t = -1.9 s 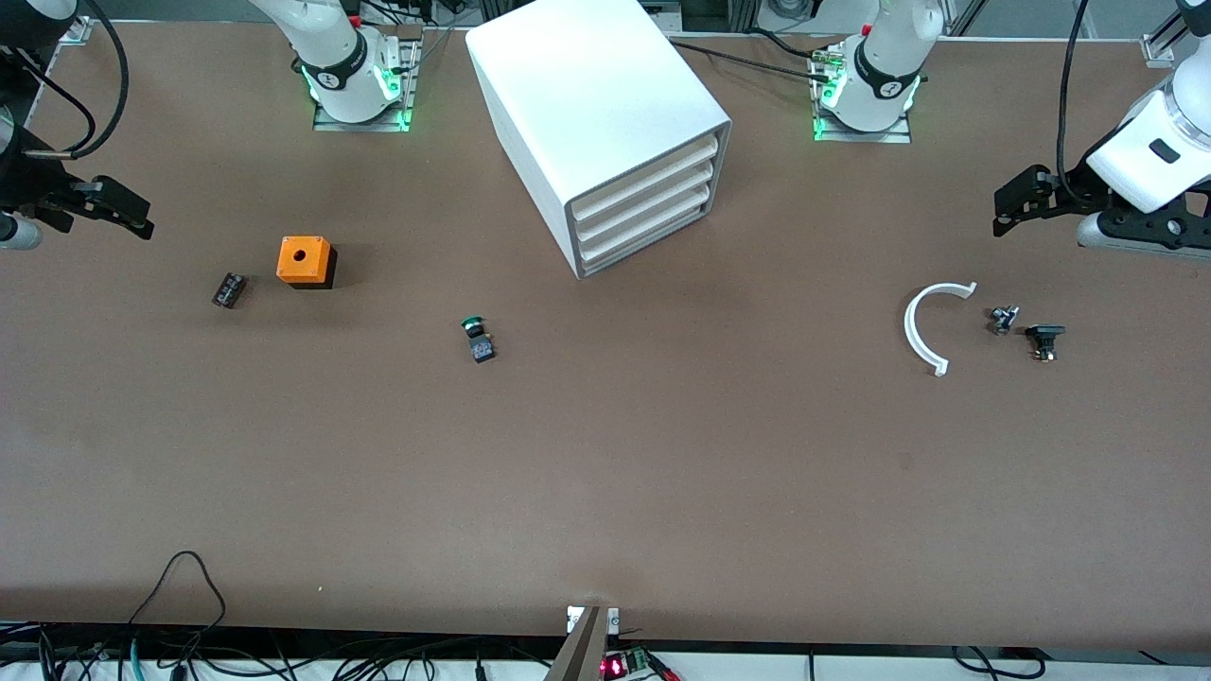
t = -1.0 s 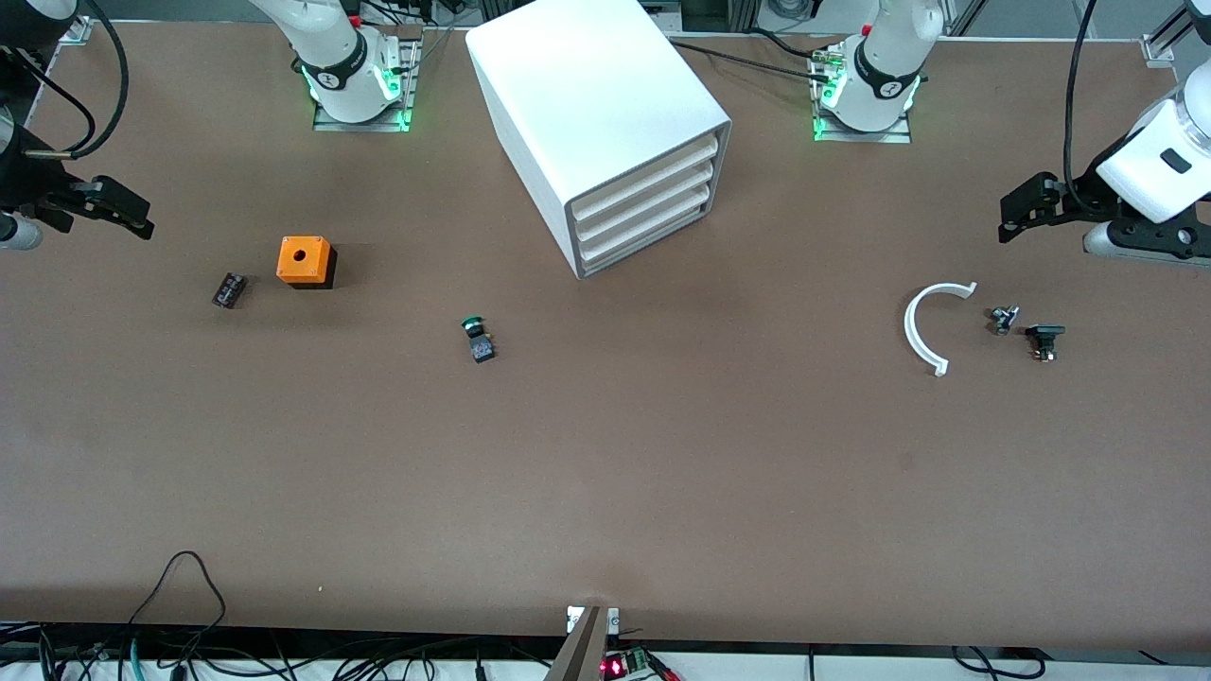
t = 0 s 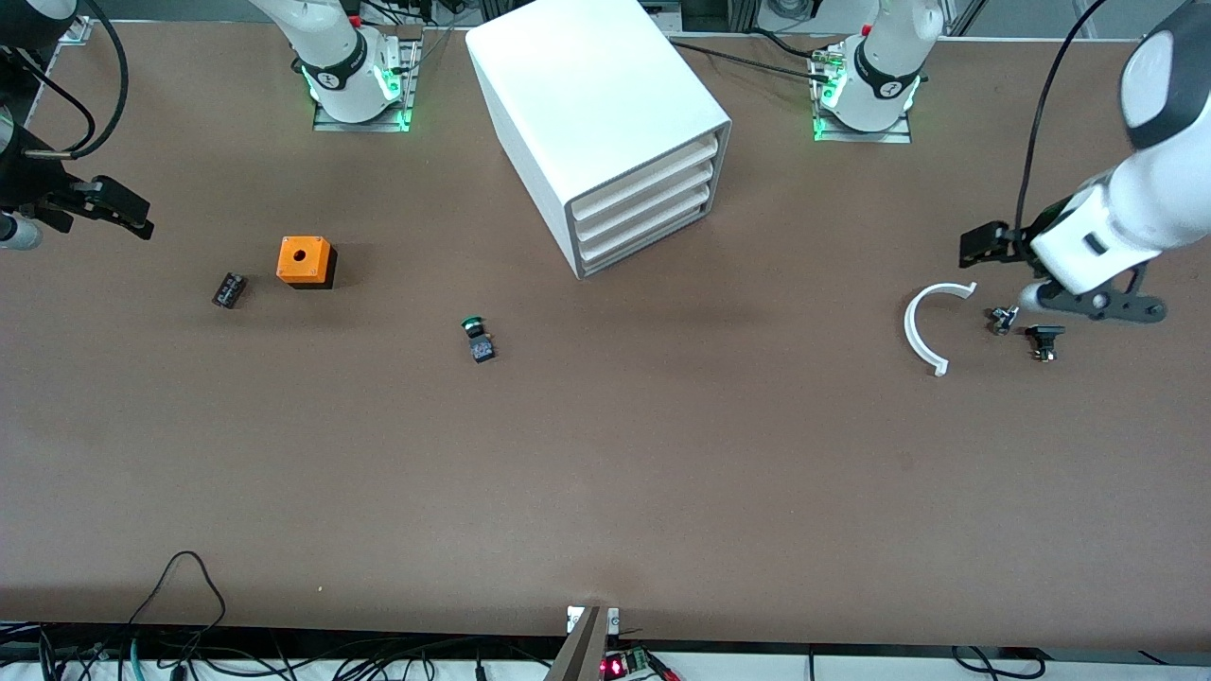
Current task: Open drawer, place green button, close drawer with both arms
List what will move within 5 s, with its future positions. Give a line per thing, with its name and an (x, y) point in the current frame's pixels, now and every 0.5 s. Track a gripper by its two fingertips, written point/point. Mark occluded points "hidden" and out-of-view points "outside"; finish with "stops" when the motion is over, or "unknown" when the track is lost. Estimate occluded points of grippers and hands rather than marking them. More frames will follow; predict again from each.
white drawer: (617, 193) (617, 193) (617, 193) (617, 193) (617, 193) (617, 193) (628, 208) (653, 241) (659, 250) (664, 259) (666, 261)
robot's left gripper: (963, 261)/(1031, 270) (872, 279)/(920, 286) (760, 268)/(786, 273) (696, 244)/(713, 258) (678, 220)/(695, 234) (663, 203)/(673, 211) (669, 217)/(673, 221) (707, 279)/(711, 282) (721, 306)/(740, 318) (804, 349)/(832, 364) (904, 347)/(946, 372)
robot's right gripper: (72, 226)/(146, 233) (81, 231)/(154, 237) (101, 237)/(171, 242) (177, 287)/(237, 288) (247, 315)/(305, 312) (344, 336)/(397, 327) (417, 346)/(466, 329) (436, 355)/(482, 336) (453, 356)/(497, 335) (456, 355)/(498, 335) (467, 352)/(490, 341)

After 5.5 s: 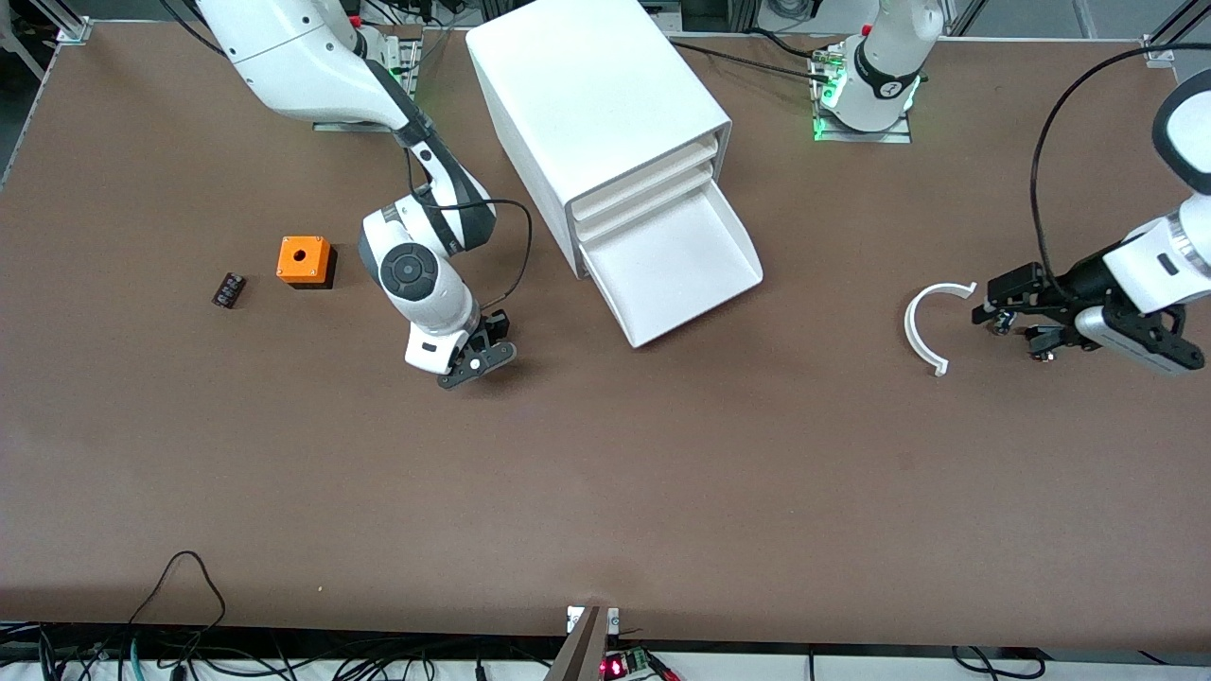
green push button: hidden hidden hidden hidden (649, 242) (658, 250) (658, 271) stops
robot's left gripper: (975, 319)/(1030, 347) (1034, 274)/(1103, 288) (1052, 259)/(1130, 262) (1044, 229)/(1123, 232) (1039, 204)/(1116, 206) (1039, 209)/(1116, 211) (1037, 211)/(1114, 213) (1039, 219)/(1116, 221) (1026, 258)/(1101, 260) (884, 346)/(942, 341) (755, 377)/(802, 361)
robot's right gripper: (469, 357)/(490, 347) (487, 361)/(508, 347) (564, 337)/(578, 314) (628, 280)/(627, 255) (661, 251)/(655, 229) (667, 257)/(660, 236) (666, 281)/(660, 261) (675, 282)/(665, 245) (673, 261)/(675, 207) (501, 346)/(549, 299) (344, 357)/(411, 349)

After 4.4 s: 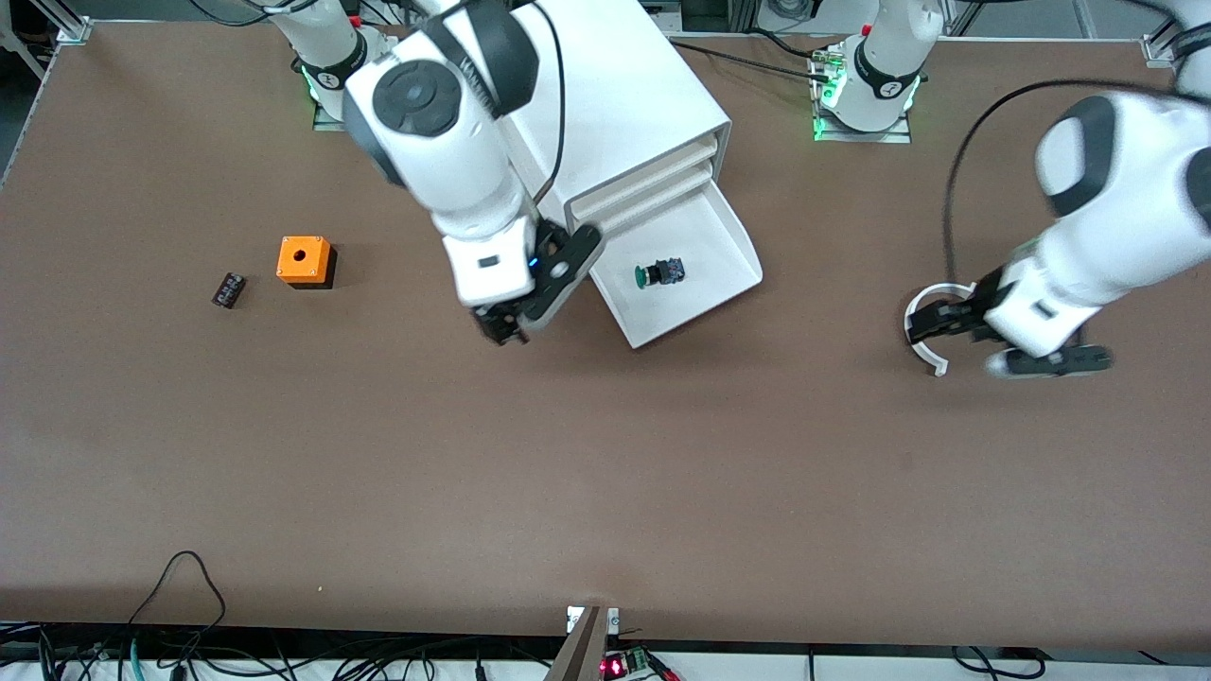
green push button: (658, 274) (658, 274) (658, 274) (657, 271) (636, 233) hidden hidden hidden hidden hidden hidden
white drawer: (666, 261) (666, 261) (666, 261) (664, 257) (636, 216) (619, 195) stops
robot's left gripper: (912, 337)/(972, 335) (762, 374)/(811, 357) (735, 371)/(780, 356) (694, 325)/(740, 313) (656, 280)/(703, 275) (637, 250)/(684, 249) (637, 252)/(684, 251) (713, 320)/(763, 309) (833, 301)/(895, 297) (947, 230)/(1022, 232) (1011, 213)/(1091, 213)
robot's right gripper: (521, 338)/(563, 286) (370, 354)/(437, 343) (184, 318)/(255, 327) (75, 283)/(151, 296) (63, 262)/(140, 270) (64, 268)/(140, 272) (72, 272)/(147, 275) (73, 259)/(147, 263) (82, 262)/(155, 267) stops

